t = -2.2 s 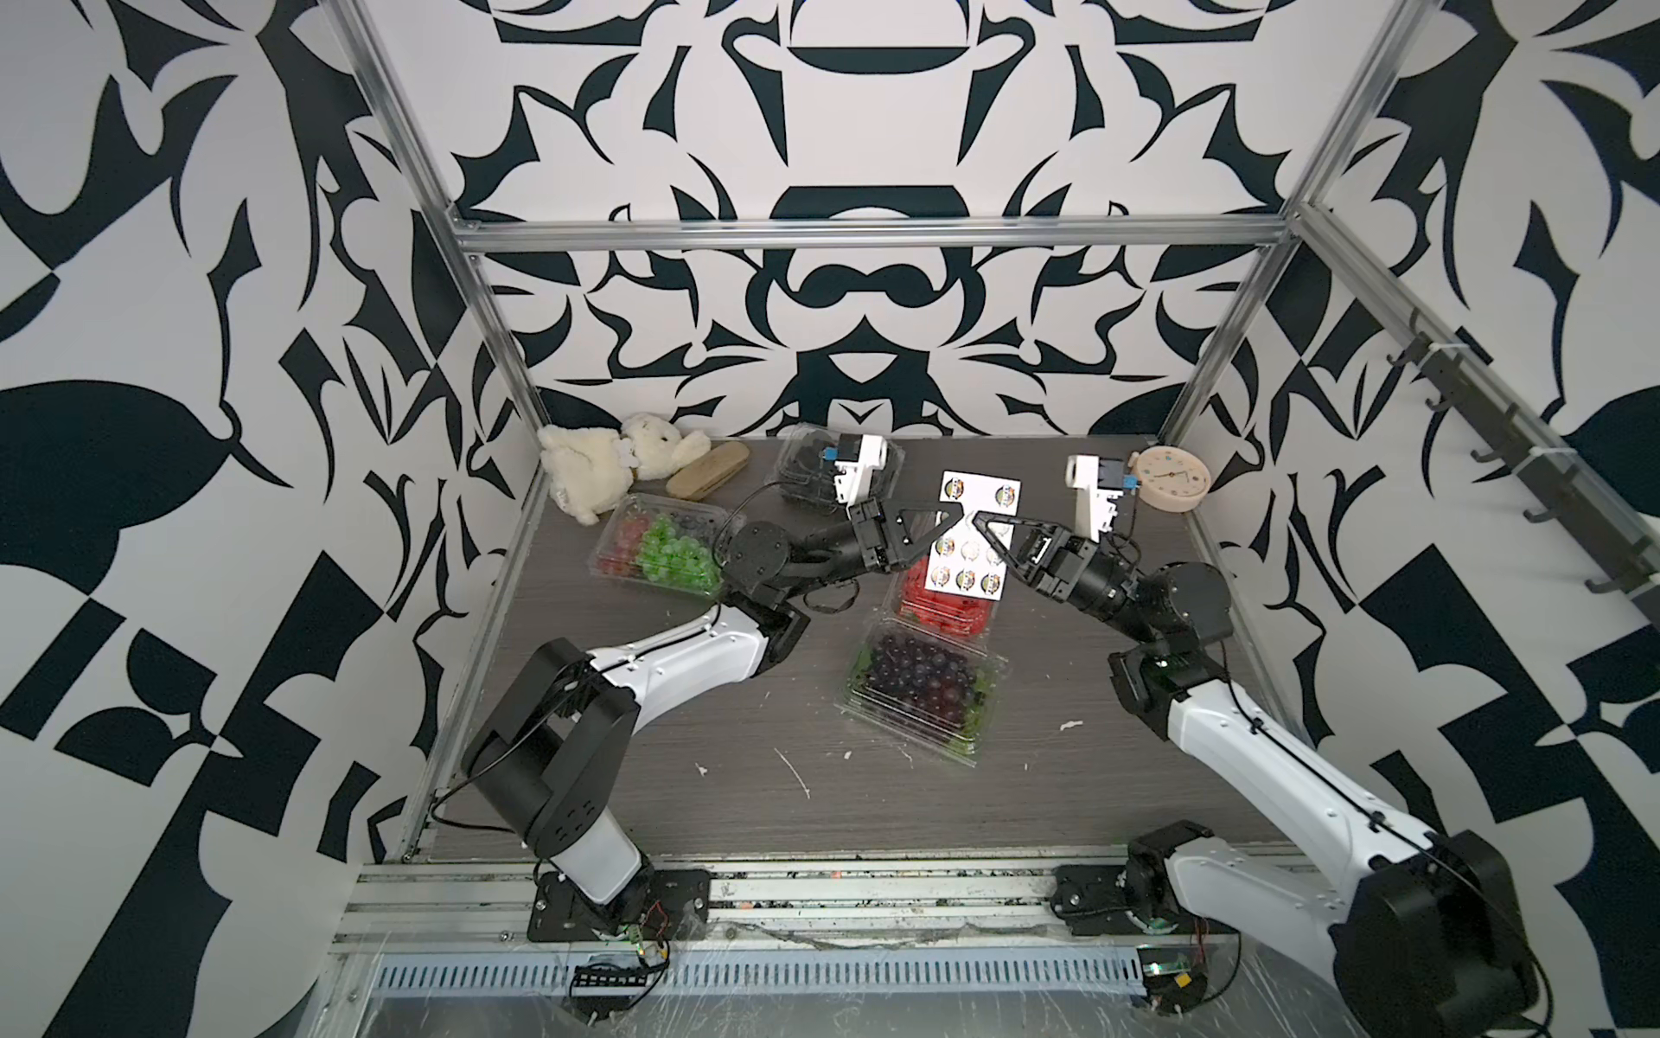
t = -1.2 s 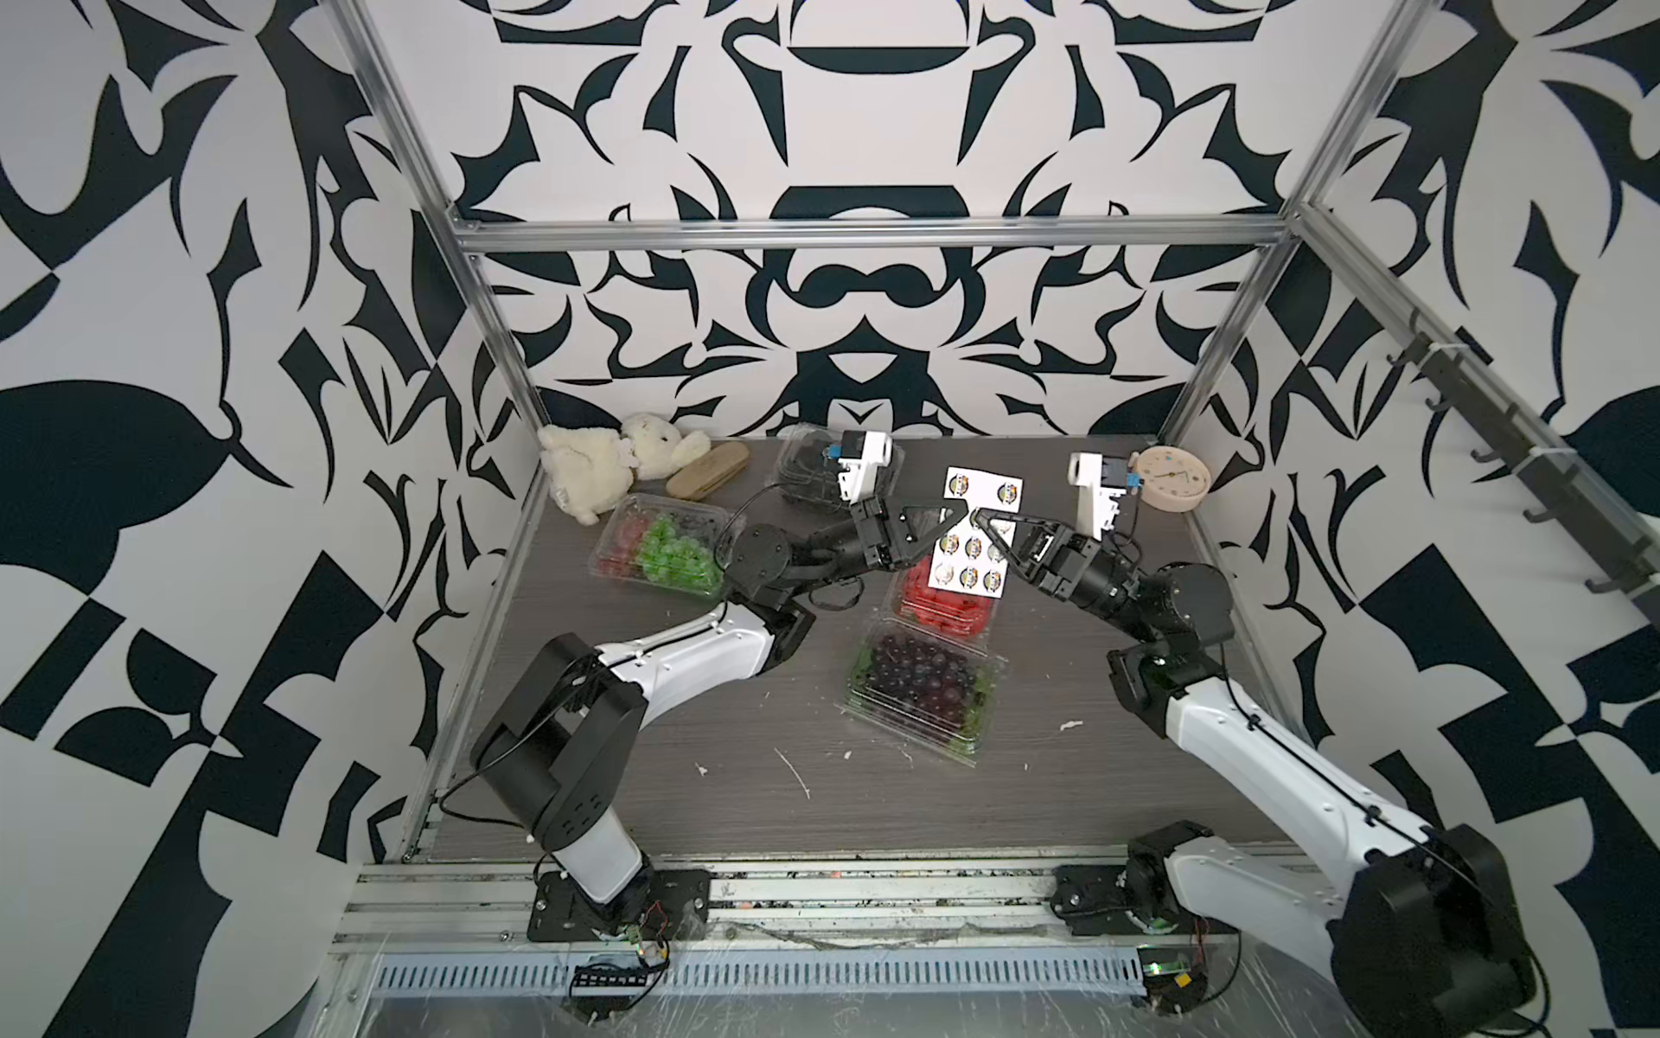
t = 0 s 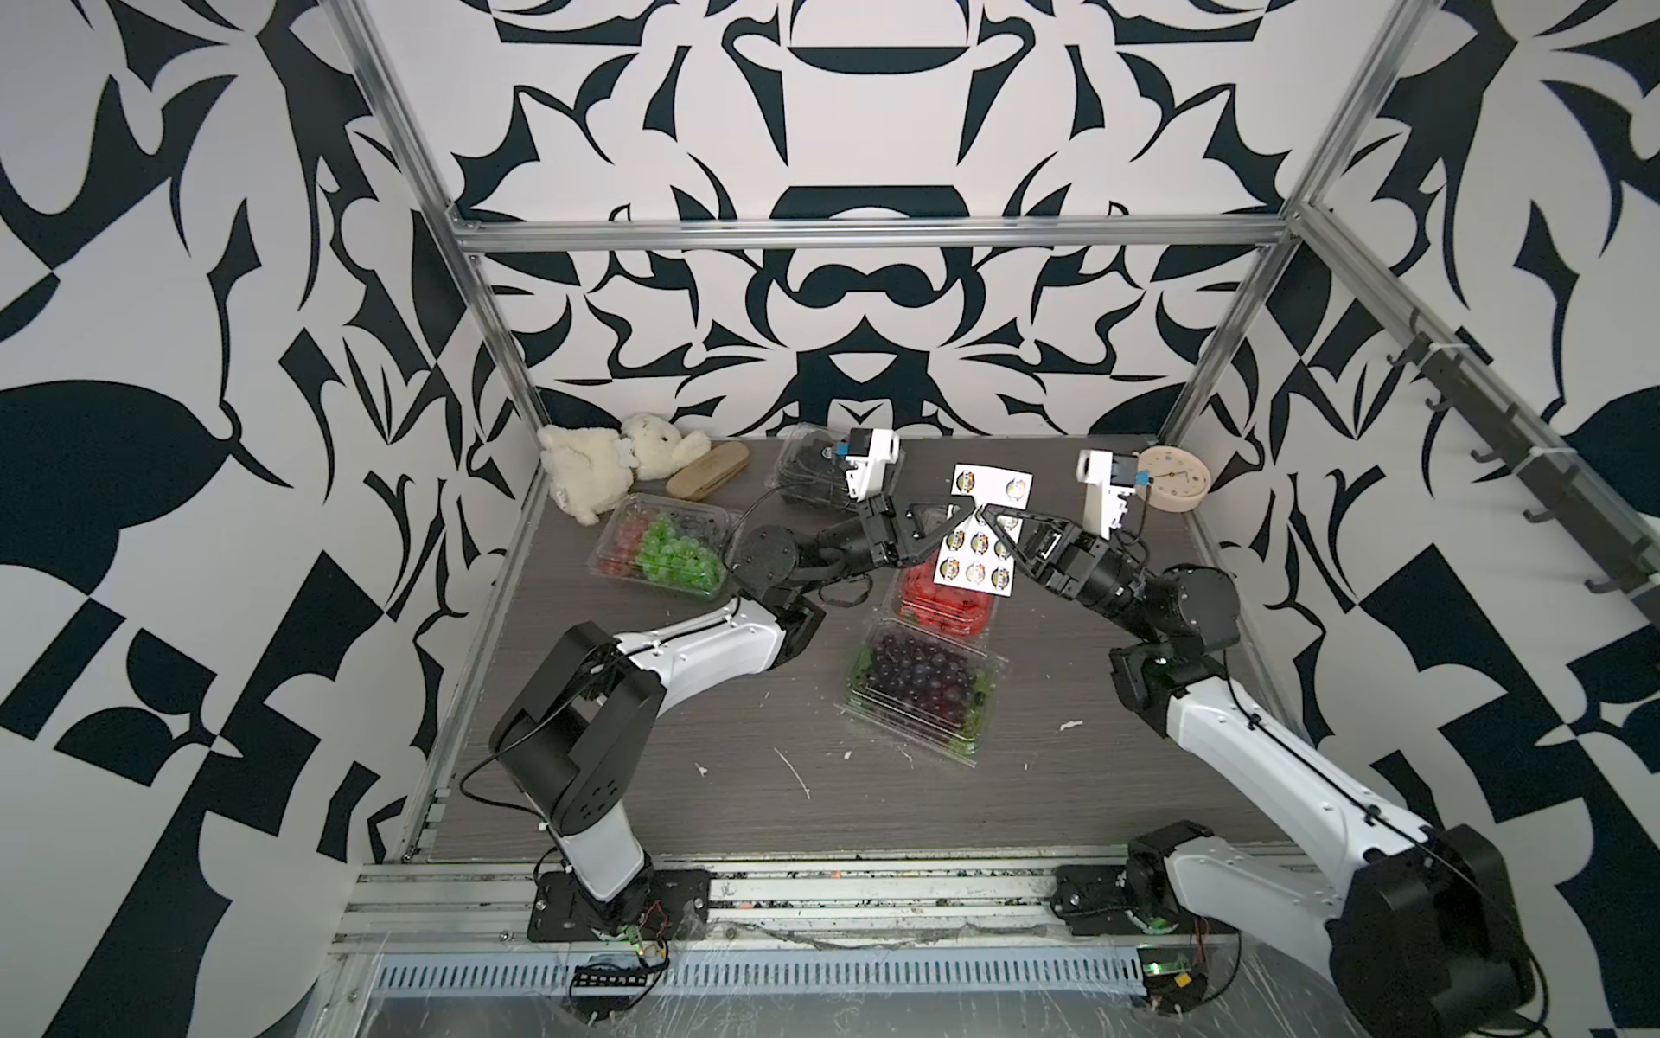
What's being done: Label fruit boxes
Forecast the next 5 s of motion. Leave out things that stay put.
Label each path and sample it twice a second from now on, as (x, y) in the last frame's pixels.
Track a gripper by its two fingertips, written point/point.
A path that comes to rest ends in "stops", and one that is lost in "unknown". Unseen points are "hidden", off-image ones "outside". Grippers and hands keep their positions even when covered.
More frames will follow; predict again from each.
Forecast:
left gripper: (975, 501)/(970, 511) (978, 503)/(973, 511) (978, 503)/(973, 511) (924, 497)/(921, 505) (958, 518)/(956, 528) (972, 526)/(969, 536) (975, 529)/(971, 538) (977, 531)/(972, 539) (965, 530)/(962, 538) (971, 525)/(966, 533) (975, 520)/(970, 528)

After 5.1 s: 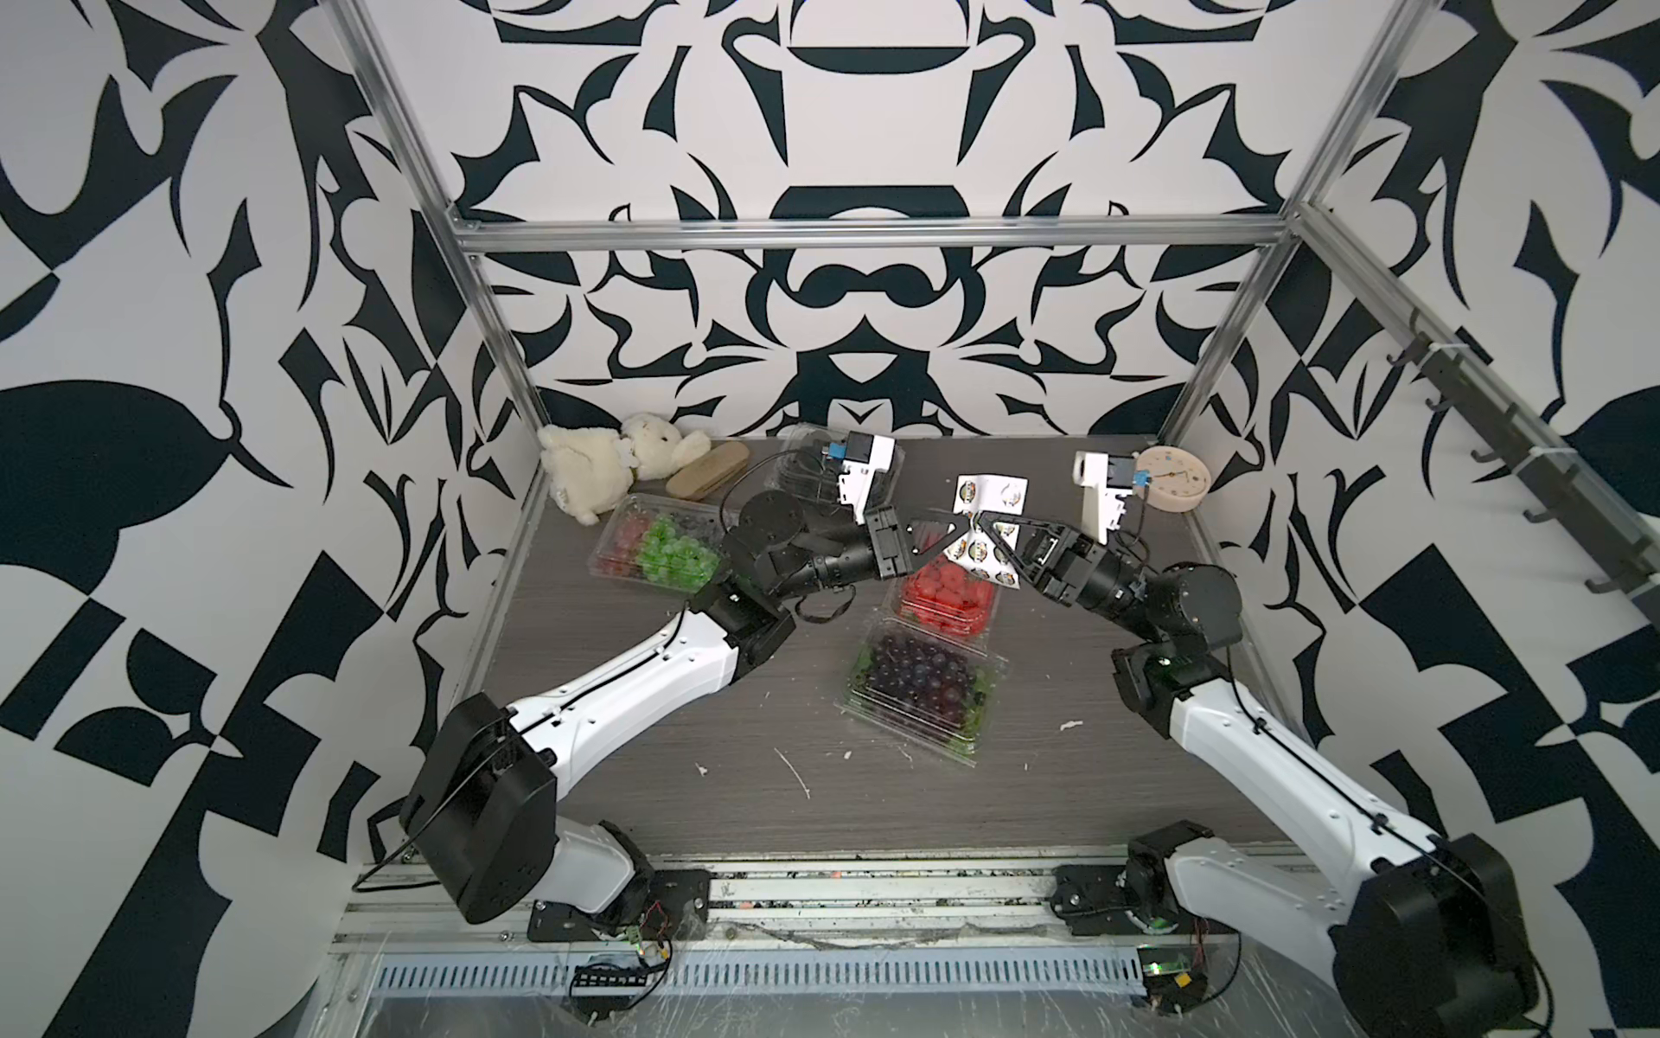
left gripper: (975, 519)/(970, 527) (972, 516)/(967, 523) (968, 512)/(963, 520) (965, 509)/(960, 516) (965, 504)/(960, 514) (967, 503)/(962, 514) (976, 503)/(971, 514) (952, 500)/(948, 509) (920, 496)/(916, 504) (910, 498)/(907, 506) (936, 511)/(932, 519)

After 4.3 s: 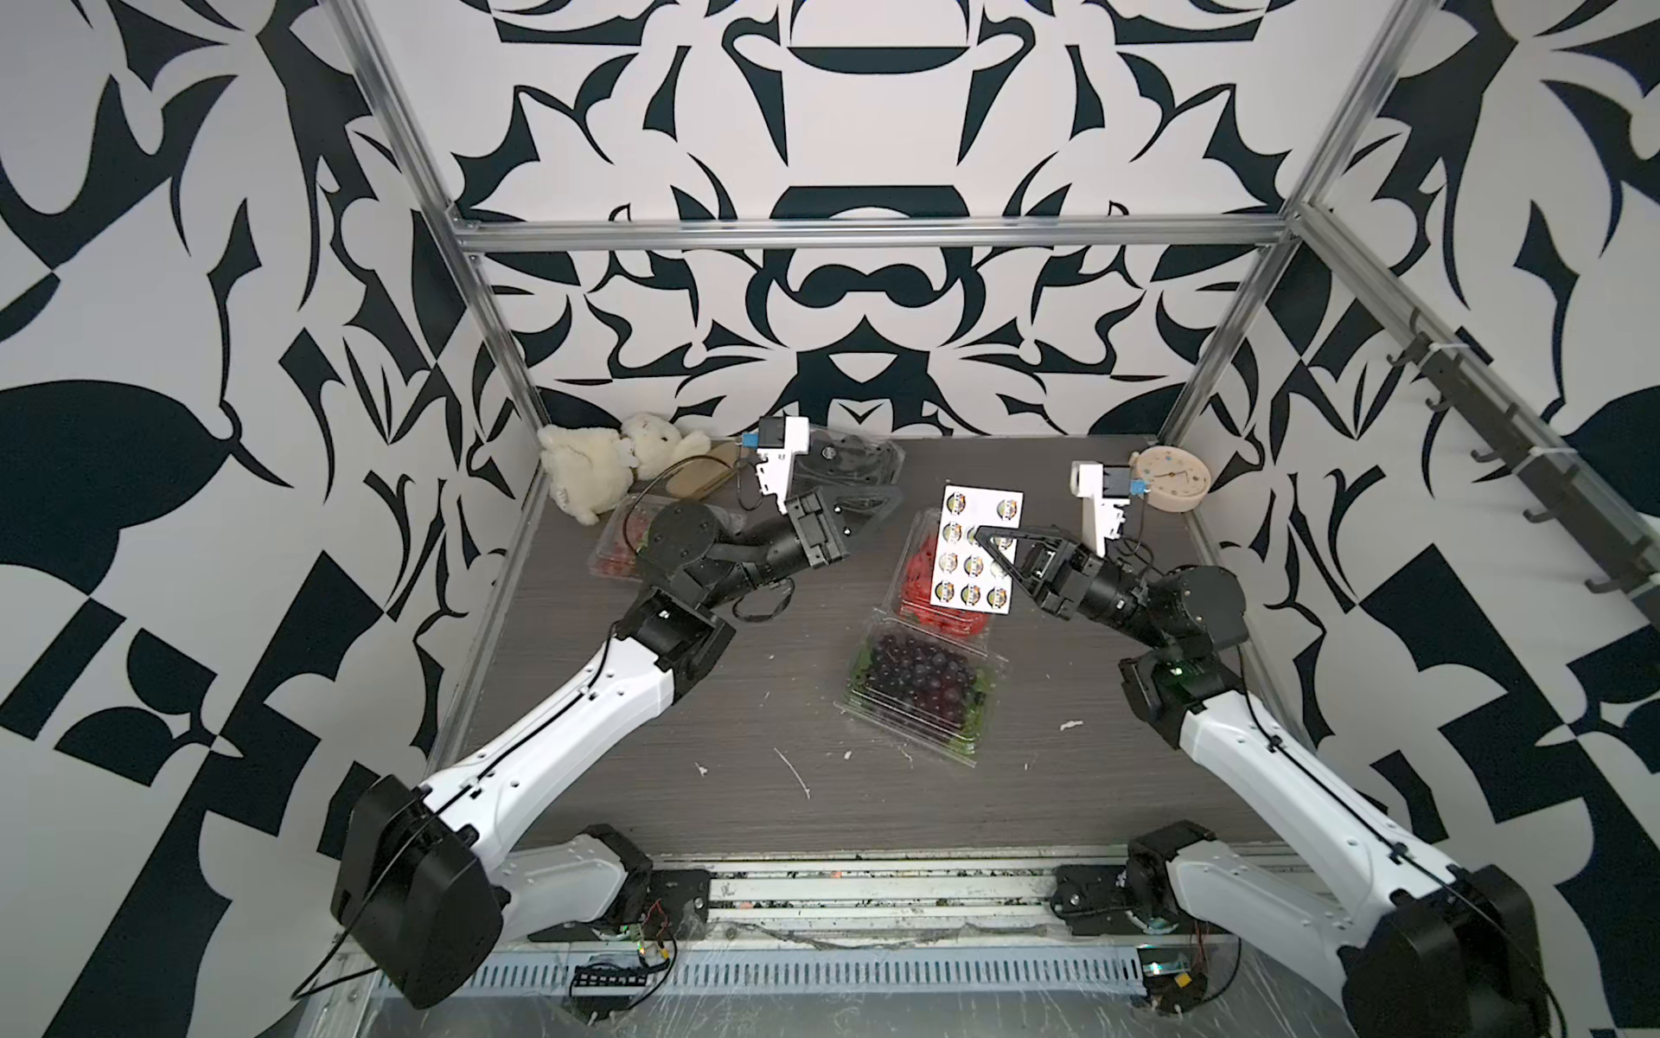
white sticker sheet: (975, 548) (976, 548) (977, 549) (979, 551) (983, 552) (979, 549) (976, 545) (980, 548) (995, 552) (1014, 560) (1025, 566)
round fruit sticker: (978, 535) (978, 535) (978, 535) (978, 535) (980, 537) (979, 534) (970, 534) (955, 543) (937, 567) (931, 621) (929, 662)
left gripper: (900, 493)/(897, 501) (926, 506)/(922, 514) (952, 519)/(947, 527) (974, 530)/(968, 538) (977, 531)/(973, 540) (974, 529)/(972, 539) (967, 529)/(964, 536) (951, 540)/(948, 546) (934, 563)/(931, 570) (930, 616)/(926, 624) (928, 657)/(923, 665)
right gripper: (975, 532)/(980, 529) (974, 533)/(979, 530) (973, 534)/(979, 531) (973, 535)/(978, 532) (973, 535)/(978, 532) (974, 537)/(979, 534) (979, 547)/(984, 544) (984, 555)/(989, 552) (1000, 562)/(1005, 560) (1018, 572)/(1023, 569) (1027, 579)/(1032, 576)

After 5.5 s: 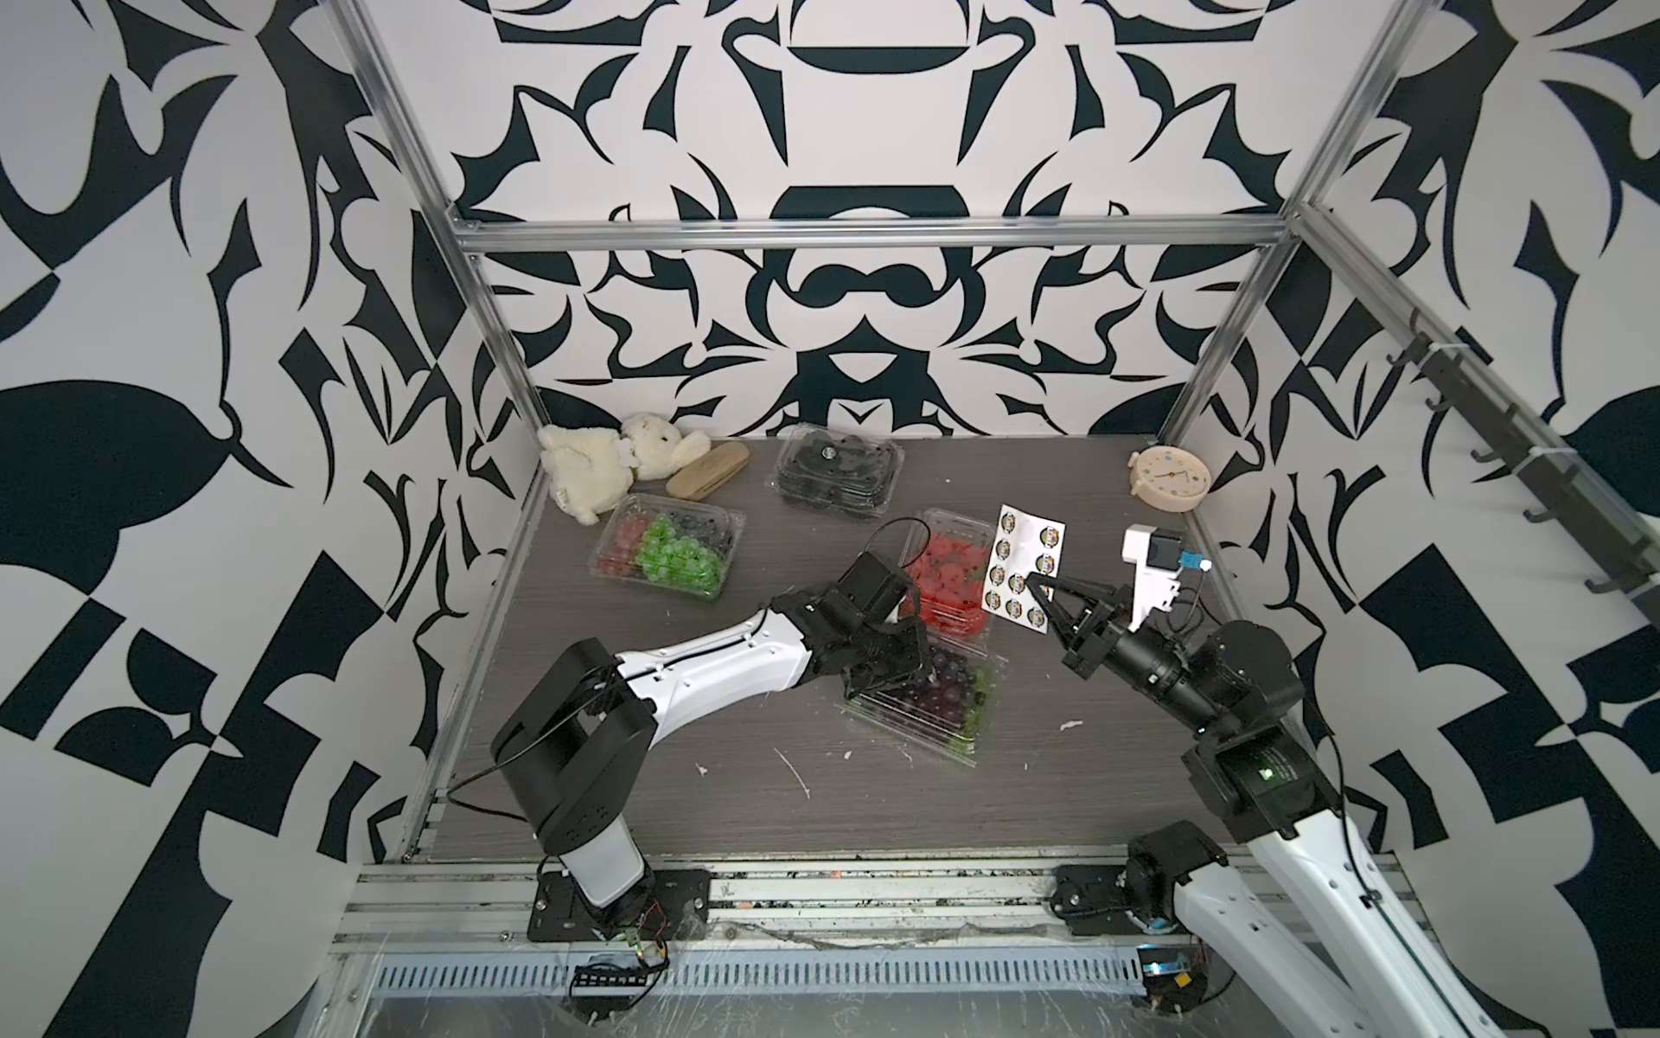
white sticker sheet: (1025, 566) (1022, 568) (1022, 568) (1022, 568) (1022, 568) (1022, 568) (1022, 568) (1022, 569) (1020, 570) (1012, 567) (989, 551)
left gripper: (926, 667)/(921, 672) (923, 667)/(918, 672) (923, 667)/(918, 672) (923, 667)/(916, 672) (927, 669)/(914, 672) (929, 667)/(910, 670) (931, 667)/(913, 672) (933, 667)/(915, 675) (930, 665)/(914, 676) (927, 639)/(914, 652) (931, 577)/(924, 589)
right gripper: (1027, 579)/(1032, 576) (1027, 579)/(1032, 576) (1027, 579)/(1032, 576) (1027, 579)/(1032, 576) (1025, 579)/(1031, 576) (1025, 579)/(1030, 576) (1025, 579)/(1030, 576) (1025, 579)/(1030, 576) (1025, 580)/(1030, 578) (1017, 577)/(1022, 575) (994, 559)/(999, 557)

